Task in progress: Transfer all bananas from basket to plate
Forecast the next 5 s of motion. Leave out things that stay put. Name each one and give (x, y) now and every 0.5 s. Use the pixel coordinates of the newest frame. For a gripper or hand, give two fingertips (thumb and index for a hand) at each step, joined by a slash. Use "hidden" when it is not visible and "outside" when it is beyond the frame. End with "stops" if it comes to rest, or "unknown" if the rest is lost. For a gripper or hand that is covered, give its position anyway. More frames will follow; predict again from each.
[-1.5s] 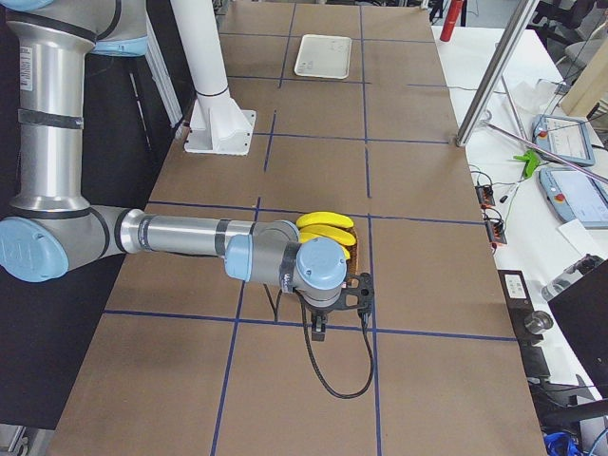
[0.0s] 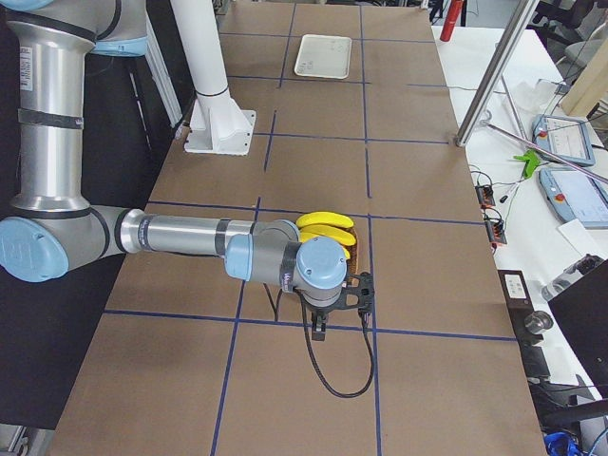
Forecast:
robot's right gripper: (322, 293)/(320, 329) (323, 292)/(320, 328) (325, 290)/(323, 326) (348, 264)/(348, 298) (354, 211)/(355, 240) (339, 181)/(338, 206) (323, 182)/(323, 205) (316, 193)/(316, 215) (313, 201)/(313, 222) (311, 204)/(311, 226) (311, 210)/(311, 226)

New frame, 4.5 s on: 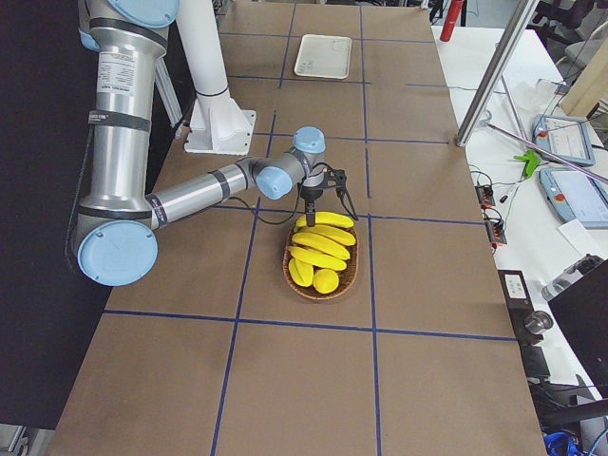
yellow banana: (325, 219) (325, 218) (326, 214) (338, 173) (345, 140) (345, 120) (342, 107) (338, 96) (336, 93) stops
robot's left gripper: outside/(344, 1) outside/(344, 1) outside/(344, 1) outside/(348, 0) (357, 7)/(358, 14) (362, 35)/(369, 37) (357, 53)/(367, 51) (348, 72)/(355, 68) (340, 89)/(347, 86) (334, 98)/(340, 95) (336, 100)/(338, 99)
robot's right gripper: (311, 204)/(311, 226) (311, 209)/(311, 226) (311, 211)/(311, 219) (322, 181)/(323, 189) (329, 133)/(328, 141) (326, 111)/(325, 120) (323, 100)/(323, 108) (322, 92)/(321, 100) (317, 90)/(317, 99) stops

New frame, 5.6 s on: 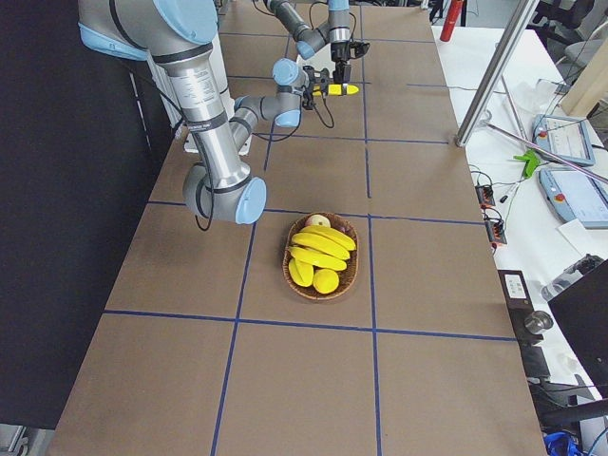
yellow banana: (336, 89) (346, 62) (338, 49) (328, 37) (328, 43) stops
robot's left gripper: (340, 96)/(343, 95) (352, 69)/(355, 69) (340, 47)/(341, 48) (330, 40)/(331, 42) (330, 40)/(331, 44) (331, 38)/(332, 44) stops
robot's right gripper: (314, 80)/(314, 103) (321, 93)/(319, 117) (330, 114)/(329, 137) (327, 130)/(328, 152) (327, 145)/(327, 167) (324, 177)/(327, 199) (316, 209)/(319, 232) (315, 222)/(316, 244) (315, 226)/(317, 244) (315, 230)/(315, 246) (313, 233)/(314, 249)

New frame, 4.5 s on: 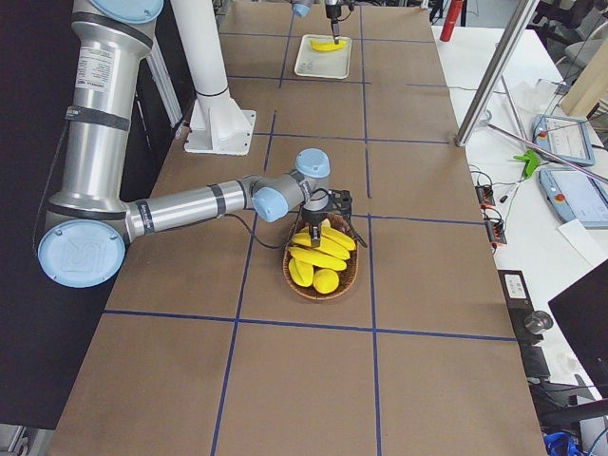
yellow banana: (321, 244) (321, 245) (321, 244) (331, 230) (340, 216) (345, 179) (348, 123) (329, 98) (323, 92) stops
human hand: outside outside outside outside (595, 261)/(583, 257) (592, 261)/(578, 256) (587, 261)/(569, 252) outside outside outside outside
robot's left gripper: (334, 41)/(335, 46) (334, 41)/(335, 46) (334, 41)/(335, 47) (334, 41)/(335, 47) (334, 42)/(336, 47) (338, 43)/(340, 47) (348, 46)/(354, 45) (346, 69)/(354, 65) (335, 85)/(342, 80) (322, 99)/(328, 93) (322, 103)/(324, 101)
robot's right gripper: (315, 230)/(316, 246) (313, 233)/(314, 249) (313, 235)/(314, 250) (316, 235)/(316, 244) (325, 221)/(325, 230) (347, 172)/(346, 182) (340, 110)/(338, 119) (312, 92)/(312, 100) (310, 89)/(310, 97) stops

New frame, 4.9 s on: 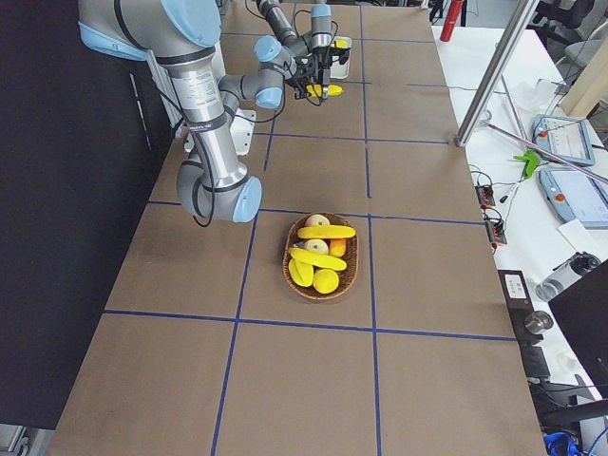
yellow banana: (322, 90) (327, 86) (332, 82) (333, 72) (329, 55) (327, 50) (328, 54) (328, 58) stops
robot's left gripper: (321, 103)/(323, 100) (325, 102)/(326, 100) (329, 99)/(330, 98) (344, 78)/(346, 78) (335, 55)/(336, 56) (331, 49)/(332, 52) (330, 43)/(333, 47) (332, 37)/(337, 40) stops
robot's right gripper: (310, 87)/(309, 95) (306, 85)/(306, 97) (303, 74)/(303, 96) (313, 84)/(312, 107) (325, 119)/(325, 142) (325, 139)/(325, 162) (321, 168)/(323, 191) (313, 199)/(315, 222) (317, 214)/(318, 236) (313, 219)/(314, 241) (311, 224)/(312, 244)

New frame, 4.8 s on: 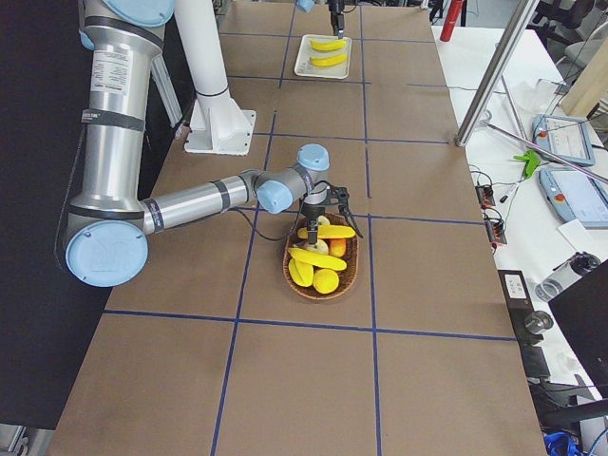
yellow banana: (327, 232) (328, 230) (333, 213) (348, 165) (341, 139) (332, 114) (323, 89) (321, 85) (321, 84) (321, 83) (332, 71)
robot's left gripper: (334, 38)/(338, 41) (334, 38)/(339, 41) (335, 39)/(340, 42) (337, 40)/(342, 42) (346, 43)/(351, 44) (345, 60)/(352, 56) (336, 80)/(345, 72) (329, 88)/(338, 79) (323, 92)/(330, 85) (326, 91)/(329, 88) (332, 89)/(335, 86)
robot's right gripper: (312, 221)/(312, 243) (312, 228)/(313, 241) (318, 214)/(319, 223) (330, 172)/(331, 181) (329, 111)/(328, 121) (312, 88)/(311, 97) (307, 85)/(306, 94) (305, 83)/(304, 92) (305, 82)/(304, 92) (304, 80)/(303, 93) (304, 69)/(302, 92)

